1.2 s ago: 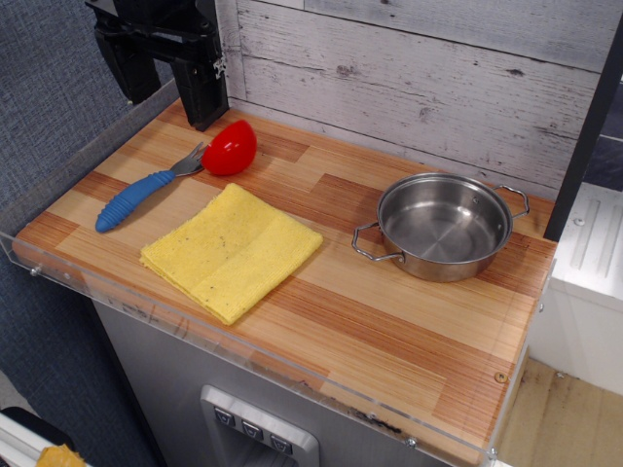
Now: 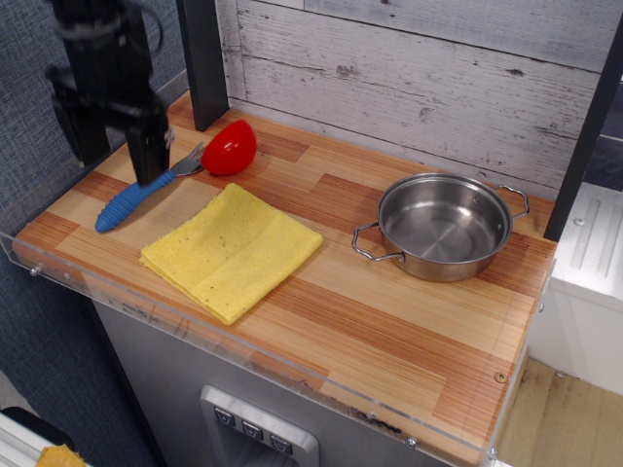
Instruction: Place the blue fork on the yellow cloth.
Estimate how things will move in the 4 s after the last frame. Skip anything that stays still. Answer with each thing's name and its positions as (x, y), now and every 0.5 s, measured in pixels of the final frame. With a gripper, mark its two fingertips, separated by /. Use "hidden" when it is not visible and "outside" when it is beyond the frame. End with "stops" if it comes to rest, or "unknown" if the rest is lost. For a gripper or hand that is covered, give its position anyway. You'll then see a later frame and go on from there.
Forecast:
blue-handled fork: (149, 187) (149, 187) (147, 184) (149, 189) (161, 171) (182, 163) (232, 223) (237, 246) (238, 248)
black robot gripper: (92, 160)/(152, 181) (86, 192)/(136, 214) (85, 209)/(128, 230) (103, 214)/(132, 230) (117, 200)/(146, 215) (136, 195)/(167, 211) (183, 253)/(215, 270) (183, 271)/(220, 292) (145, 203)/(210, 234)

